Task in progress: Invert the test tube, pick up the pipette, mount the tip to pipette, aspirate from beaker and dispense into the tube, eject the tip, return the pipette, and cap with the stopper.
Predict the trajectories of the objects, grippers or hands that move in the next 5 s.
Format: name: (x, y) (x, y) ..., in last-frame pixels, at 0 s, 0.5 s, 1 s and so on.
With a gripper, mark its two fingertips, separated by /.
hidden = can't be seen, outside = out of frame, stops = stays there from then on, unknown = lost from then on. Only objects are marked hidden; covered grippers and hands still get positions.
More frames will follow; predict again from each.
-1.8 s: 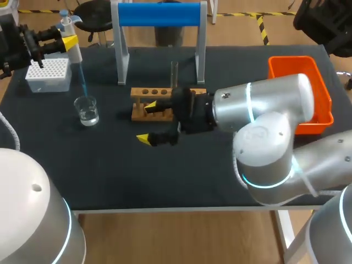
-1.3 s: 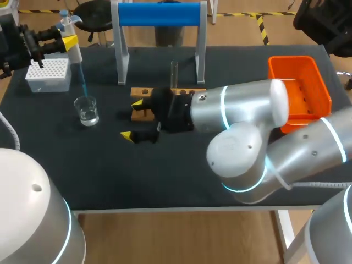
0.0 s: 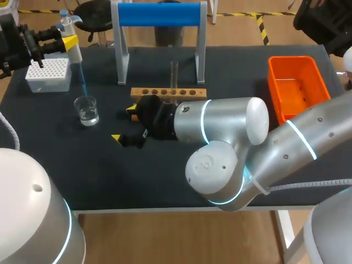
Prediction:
white pipette with blue tip: (73, 50) (73, 50) (74, 54) (74, 64) (77, 73) (77, 77) stops
robot's left gripper: (74, 30)/(77, 36) (74, 30)/(77, 36) (74, 34)/(77, 40) (75, 45)/(78, 51) (77, 54)/(80, 59) (78, 59)/(81, 64) (77, 61)/(80, 66) (77, 62)/(80, 67) (77, 61)/(80, 67) stops

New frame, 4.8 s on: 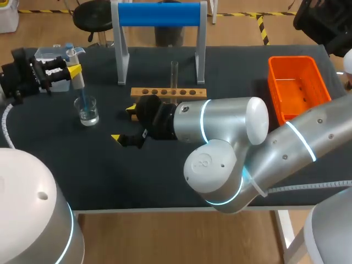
robot's right gripper: (112, 136)/(125, 113) (112, 136)/(125, 113) (112, 136)/(125, 113) (109, 125)/(123, 102) (114, 92)/(129, 69) (110, 61)/(122, 39) (97, 44)/(102, 24) (85, 38)/(84, 16) (73, 31)/(73, 19) (62, 28)/(62, 27) (57, 34)/(57, 34)

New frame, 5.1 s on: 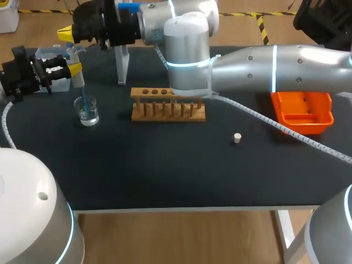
robot's right gripper: (56, 36)/(56, 36) (58, 40)/(58, 40) (59, 44)/(59, 44) (60, 50)/(60, 50) (59, 46)/(59, 46) (65, 28)/(65, 19) (108, 38)/(108, 14) (159, 54)/(158, 33) (182, 68)/(179, 47) (183, 78)/(181, 57) (179, 84)/(177, 63)

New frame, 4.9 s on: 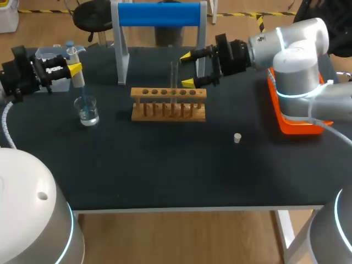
white pipette with blue tip: (77, 77) (77, 77) (77, 77) (77, 77) (77, 77) (77, 77) (77, 77) (79, 66) (81, 48) (110, 18) (139, 2)
robot's left gripper: (78, 58)/(80, 63) (78, 58)/(80, 63) (78, 58)/(80, 63) (78, 58)/(80, 63) (78, 58)/(80, 63) (78, 58)/(80, 63) (78, 58)/(80, 63) (78, 55)/(81, 60) (83, 29)/(86, 35) outside/(115, 1) outside
robot's right gripper: (180, 83)/(179, 63) (172, 85)/(171, 65) (167, 87)/(169, 67) stops

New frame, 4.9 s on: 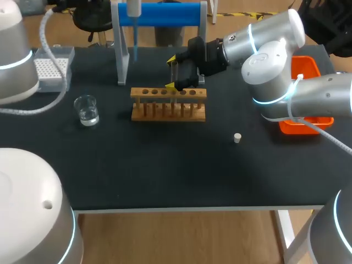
white pipette with blue tip: (134, 3) (161, 1) (171, 1) (173, 1) (173, 1) (173, 1) (175, 1) (176, 2) (176, 5) (176, 7) (175, 10)

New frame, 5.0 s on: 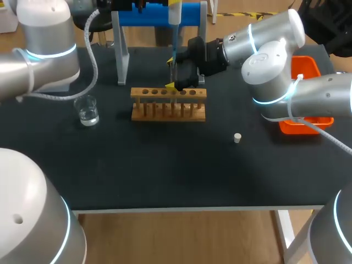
white pipette with blue tip: (175, 10) (173, 8) (173, 6) (174, 6) (177, 7) (174, 9) (172, 12) (172, 14) (173, 17) (173, 19) (175, 20)
robot's left gripper: outside outside outside outside outside outside outside outside outside/(180, 3) outside/(182, 4) (182, 1)/(182, 6)

